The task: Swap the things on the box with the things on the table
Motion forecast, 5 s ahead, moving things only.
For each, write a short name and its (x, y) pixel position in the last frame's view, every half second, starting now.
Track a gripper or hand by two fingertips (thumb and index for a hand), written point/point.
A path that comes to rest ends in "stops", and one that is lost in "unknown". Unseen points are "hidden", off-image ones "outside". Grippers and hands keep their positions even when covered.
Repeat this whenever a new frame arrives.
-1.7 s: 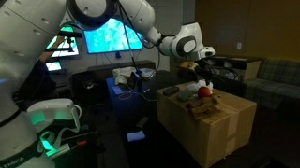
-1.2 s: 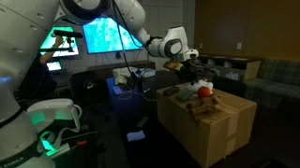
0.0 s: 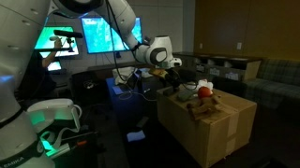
dark gray block: (171, 91) (171, 91) (171, 91) (171, 91) (171, 91) (171, 91) (171, 90) (171, 89) (167, 95) (160, 107) (154, 120)
operator's hand: (57, 40)/(60, 39) (58, 41)/(61, 41) (60, 43)/(63, 42) (62, 44)/(65, 43) (64, 45)/(67, 44) (63, 45)/(67, 44) (60, 42)/(63, 41) (56, 38)/(59, 37) (51, 42)/(55, 41) (45, 50)/(49, 50) (41, 59)/(44, 59)
gripper: (175, 91)/(166, 87) (175, 93)/(165, 89) (175, 93)/(165, 90) (175, 94)/(164, 91) (177, 94)/(165, 91) (178, 96)/(167, 93) (177, 95)/(170, 93) (176, 95)/(169, 93) (170, 92)/(163, 90) (161, 101)/(154, 98) (152, 124)/(146, 120)

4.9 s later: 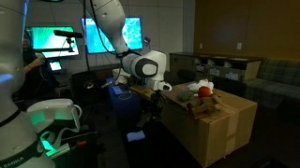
dark gray block: (155, 117) (152, 137) (155, 146) stops
operator's hand: (40, 58)/(44, 57) (46, 67)/(49, 66) (48, 68)/(51, 68) (47, 67)/(50, 66) outside outside (44, 64)/(49, 64) stops
gripper: (152, 121)/(146, 117) (152, 143)/(147, 137) (153, 151)/(149, 145) (155, 150)/(151, 143) (154, 149)/(148, 139) (143, 139)/(140, 129) (136, 134)/(132, 125) (133, 133)/(129, 124) (131, 136)/(127, 126) (131, 136)/(127, 127) (134, 137)/(130, 129)

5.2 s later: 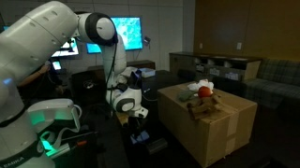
blue sponge: (140, 137) (140, 137) (140, 137) (141, 137) (141, 137) (141, 137) (141, 137) (141, 136) (142, 128) (144, 118) (148, 108)
operator's hand: (45, 65)/(49, 65) (45, 65)/(49, 65) (45, 65)/(49, 65) (46, 65)/(50, 65) (46, 67)/(50, 66) (47, 68)/(51, 68) (48, 68)/(52, 68) (48, 67)/(51, 67) (48, 60)/(52, 59) (50, 51)/(53, 51) (54, 45)/(57, 44)
gripper: (136, 138)/(130, 130) (138, 136)/(132, 129) (140, 135)/(134, 127) (142, 136)/(135, 128) (142, 138)/(135, 130) (141, 140)/(134, 131) (141, 142)/(134, 133) (140, 142)/(135, 135) (137, 139)/(136, 138) (137, 131)/(136, 130) (145, 114)/(144, 113)

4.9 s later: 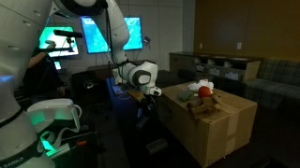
blue sponge: (145, 111) (158, 99) (171, 89) (178, 87) (179, 86) (177, 84) (177, 86) (178, 88) stops
operator's hand: (51, 45)/(54, 44) (62, 45)/(66, 44) (73, 45)/(77, 44) (77, 46)/(80, 45) (77, 43)/(81, 42) (78, 43)/(82, 42) outside outside outside outside outside
gripper: (142, 118)/(141, 117) (155, 104)/(154, 103) (172, 95)/(171, 94) (179, 94)/(178, 94) (179, 92)/(178, 92) (176, 90)/(175, 90) (175, 90)/(173, 90) (180, 90)/(173, 87) (188, 83)/(178, 79) (201, 76)/(190, 73) (206, 81)/(194, 79)

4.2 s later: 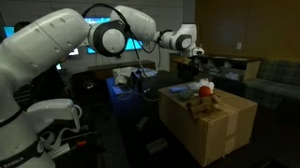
crumpled white plastic bag: (201, 86) (202, 86) (202, 86) (204, 89) (205, 89) (204, 85) (203, 80) (190, 79) (176, 78) (162, 87) (152, 106)
gripper: (193, 80)/(183, 76) (203, 77)/(192, 74) (207, 85)/(196, 82) (210, 91)/(198, 89) (210, 91)/(202, 90) (206, 90)/(204, 90) (204, 82)/(203, 82) (194, 76)/(194, 76) (177, 79)/(176, 79) (161, 88)/(161, 88) (148, 107)/(148, 107)

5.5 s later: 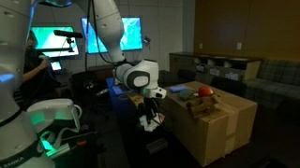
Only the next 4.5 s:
crumpled white plastic bag: (151, 121) (149, 127) (149, 126) (150, 126) (152, 127) stops
operator's hand: (45, 59)/(49, 58) (50, 63)/(54, 62) (53, 63)/(56, 62) (53, 62)/(56, 61) (53, 62)/(56, 61) (53, 61)/(56, 60) (53, 59)/(56, 58) (54, 60)/(57, 60) (55, 63)/(58, 62) (56, 64)/(59, 63)
gripper: (148, 124)/(148, 123) (146, 130)/(145, 129) (146, 128)/(145, 127) (147, 127)/(147, 127) (149, 129)/(148, 127) (154, 129)/(149, 122) (150, 118)/(144, 112) (140, 114)/(133, 109) (136, 116)/(128, 111) (139, 119)/(130, 115)

